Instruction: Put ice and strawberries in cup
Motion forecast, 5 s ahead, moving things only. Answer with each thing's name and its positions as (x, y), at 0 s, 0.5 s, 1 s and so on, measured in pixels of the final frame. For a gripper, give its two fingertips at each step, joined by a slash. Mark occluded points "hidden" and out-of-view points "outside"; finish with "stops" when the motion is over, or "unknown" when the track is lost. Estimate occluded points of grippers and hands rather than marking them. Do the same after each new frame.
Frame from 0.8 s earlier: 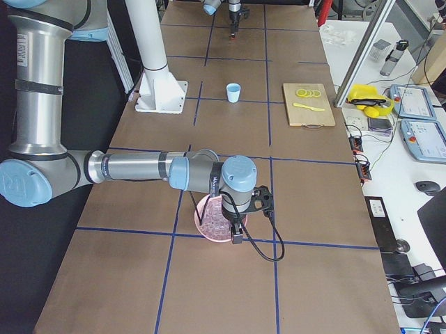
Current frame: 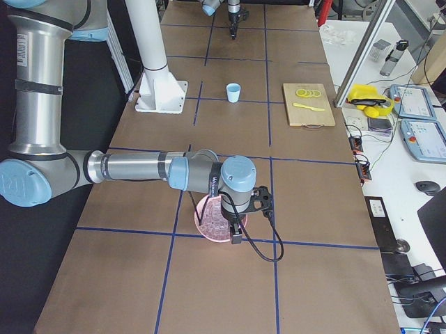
red strawberry: (233, 37) (239, 38) (246, 38) (253, 39) (248, 54) (242, 71) (238, 80) hidden hidden hidden hidden
robot's left gripper: (232, 40)/(231, 41) (236, 40)/(235, 42) (243, 40)/(242, 42) (251, 40)/(250, 42) (244, 56)/(245, 59) (237, 78)/(238, 82) (232, 83)/(233, 86) (231, 80)/(233, 87) (237, 65)/(237, 75) (252, 34)/(248, 42) (254, 6)/(249, 13)

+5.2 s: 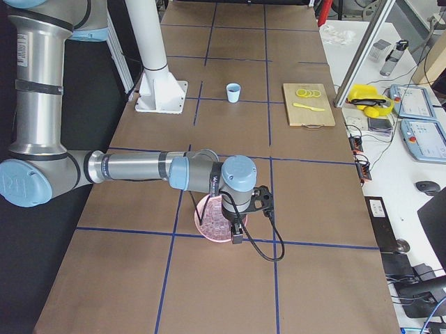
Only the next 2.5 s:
robot's left gripper: (250, 2)/(246, 9) outside/(241, 2) stops

